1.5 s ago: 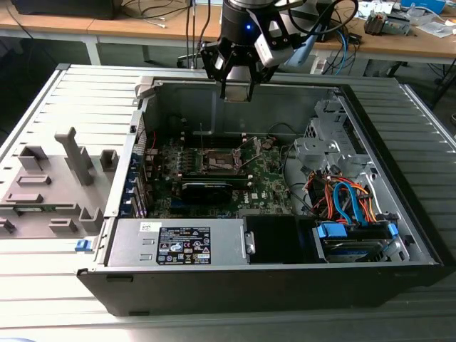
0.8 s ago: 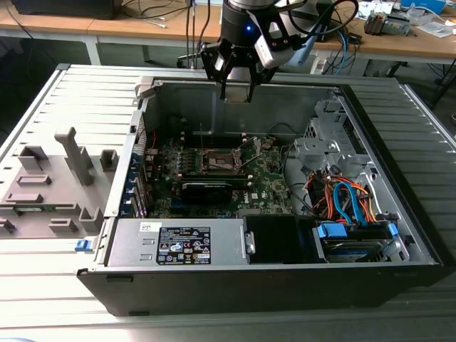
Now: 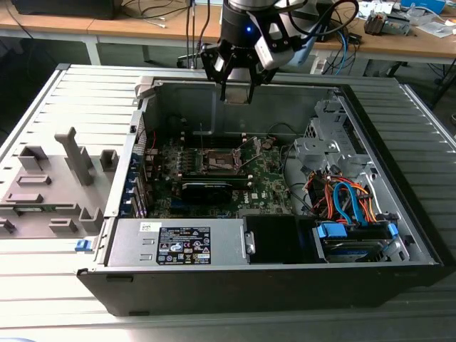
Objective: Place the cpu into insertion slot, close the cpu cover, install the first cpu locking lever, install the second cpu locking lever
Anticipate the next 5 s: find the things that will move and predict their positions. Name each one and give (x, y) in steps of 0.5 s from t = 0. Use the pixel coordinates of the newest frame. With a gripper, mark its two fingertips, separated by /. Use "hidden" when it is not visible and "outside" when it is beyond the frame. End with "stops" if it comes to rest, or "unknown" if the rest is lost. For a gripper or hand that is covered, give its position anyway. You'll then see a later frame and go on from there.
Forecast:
silver cpu chip: (237, 95) (237, 96) (237, 97) (237, 98) (237, 98) (237, 100) (237, 102) (237, 103) (237, 105) stops
gripper: (247, 100)/(224, 98) (247, 100)/(224, 99) (247, 101)/(224, 100) (247, 102)/(224, 100) (247, 102)/(224, 101) (247, 103)/(224, 101) (247, 105)/(224, 104) (247, 107)/(224, 106) stops

